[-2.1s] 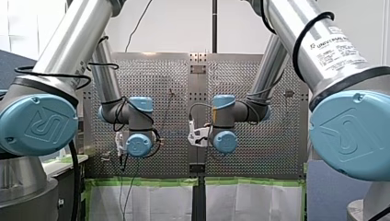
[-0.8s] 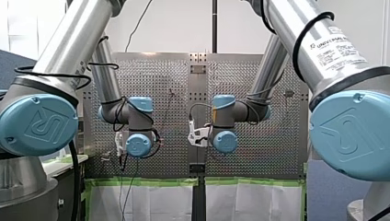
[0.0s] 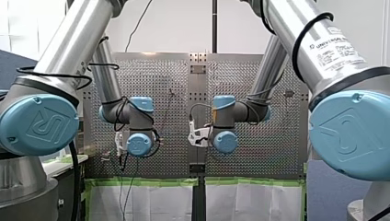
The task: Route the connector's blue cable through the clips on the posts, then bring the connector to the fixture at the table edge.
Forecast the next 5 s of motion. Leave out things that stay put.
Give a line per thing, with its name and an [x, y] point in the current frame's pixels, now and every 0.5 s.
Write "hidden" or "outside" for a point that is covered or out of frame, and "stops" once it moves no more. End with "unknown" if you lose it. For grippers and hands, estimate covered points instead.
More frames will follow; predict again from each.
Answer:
blue cable with connector: [137, 164] [135, 164] [134, 161] [134, 154] [131, 147] [139, 142] [136, 141] [133, 139] [136, 138] [137, 139] [139, 139]
robot's left gripper: [153, 135] [151, 138] [153, 134] [148, 123] [150, 107] [153, 99] [148, 94] [152, 92] [155, 92] stops
robot's right gripper: [209, 131] [208, 147] [208, 149] [206, 128] [210, 106] [212, 96] [213, 92] [213, 91] [214, 92] stops

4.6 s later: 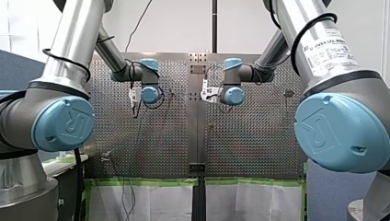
blue cable with connector: [138, 139] [140, 139] [142, 139] [143, 139] [144, 139] [143, 139] [145, 139] [146, 139] [147, 139] stops
robot's left gripper: [157, 93] [157, 94] [156, 93] [156, 95] [155, 95] [154, 98] [155, 97] [159, 103] [158, 101] [162, 99] [162, 85]

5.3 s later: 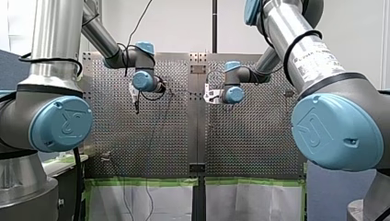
robot's left gripper: [162, 87] [162, 91] [162, 91] [164, 91] [167, 90] [167, 90] [166, 92] [169, 88] [181, 92] [192, 88] [187, 91]

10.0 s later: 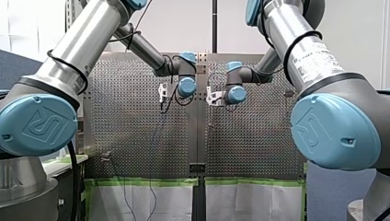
blue cable with connector: [152, 139] [153, 139] [153, 139] [152, 139] [149, 140] [146, 140] [145, 139] [144, 138] [146, 138] [150, 138] [153, 137]
robot's left gripper: [183, 94] [183, 93] [183, 93] [184, 93] [188, 95] [190, 108] [191, 113] [189, 119] [190, 128] [190, 133] [192, 131]
robot's right gripper: [220, 101] [220, 101] [220, 101] [220, 101] [222, 106] [223, 112] [222, 108] [222, 108] [221, 117] [228, 128] [234, 126]

